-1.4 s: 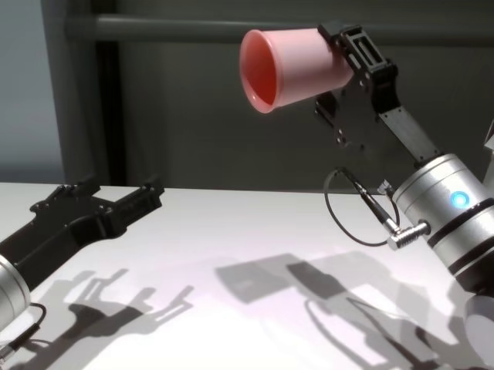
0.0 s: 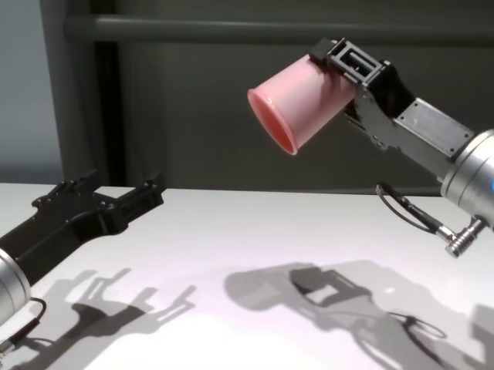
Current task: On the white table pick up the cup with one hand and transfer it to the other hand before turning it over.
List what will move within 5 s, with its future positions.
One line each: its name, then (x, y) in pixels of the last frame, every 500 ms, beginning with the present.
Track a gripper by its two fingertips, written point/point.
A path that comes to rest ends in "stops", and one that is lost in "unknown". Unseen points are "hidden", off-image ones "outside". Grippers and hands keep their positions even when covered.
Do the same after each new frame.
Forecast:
pink plastic cup: (302, 102) (293, 154) (292, 198) (293, 227) (290, 242) (283, 253) (284, 254) (286, 256) stops
robot's right gripper: (306, 53)/(322, 95) (283, 115)/(320, 135) (276, 166)/(322, 167) (271, 196)/(318, 189) (266, 213)/(313, 204) (261, 221)/(312, 213) (257, 208)/(316, 203) (261, 166)/(322, 165) (311, 154)/(373, 153) (379, 157)/(442, 158) (413, 175)/(478, 177)

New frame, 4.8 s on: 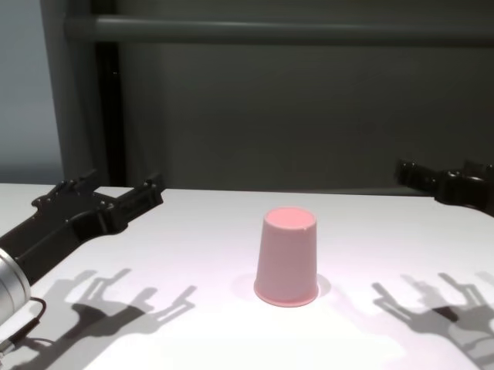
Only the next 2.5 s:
robot's right gripper: (401, 164)/(465, 165) (420, 187)/(484, 190) (424, 202)/(489, 206) stops

